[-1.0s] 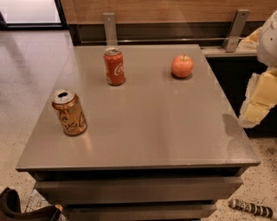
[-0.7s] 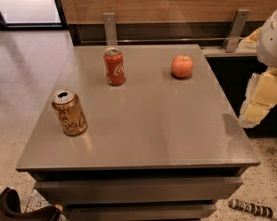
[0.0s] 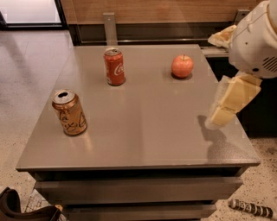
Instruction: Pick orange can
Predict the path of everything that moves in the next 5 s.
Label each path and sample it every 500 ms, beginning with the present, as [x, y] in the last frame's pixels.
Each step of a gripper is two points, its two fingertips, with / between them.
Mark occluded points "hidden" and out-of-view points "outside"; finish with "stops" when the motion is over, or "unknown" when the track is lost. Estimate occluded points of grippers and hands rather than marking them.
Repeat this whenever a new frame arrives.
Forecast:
orange LaCroix can: [70, 113] [70, 113] [70, 113] [70, 113] [70, 113] [70, 113] [70, 113] [70, 113] [70, 113] [67, 114] [65, 116]
robot gripper: [209, 126]/[209, 40] [162, 125]/[169, 42] [127, 125]/[141, 48] [112, 129]/[128, 57] [98, 134]/[117, 67] [85, 139]/[107, 79] [70, 142]/[94, 86] [60, 143]/[84, 90] [54, 142]/[77, 94] [53, 136]/[71, 98] [53, 131]/[66, 102]

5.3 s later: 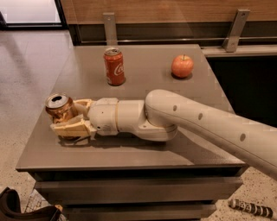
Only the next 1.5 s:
orange LaCroix can: [64, 117] [56, 105] [45, 89] [37, 77]
robot gripper: [52, 127]/[62, 105] [46, 117]/[55, 93] [34, 103]/[45, 77] [25, 91]/[38, 64]

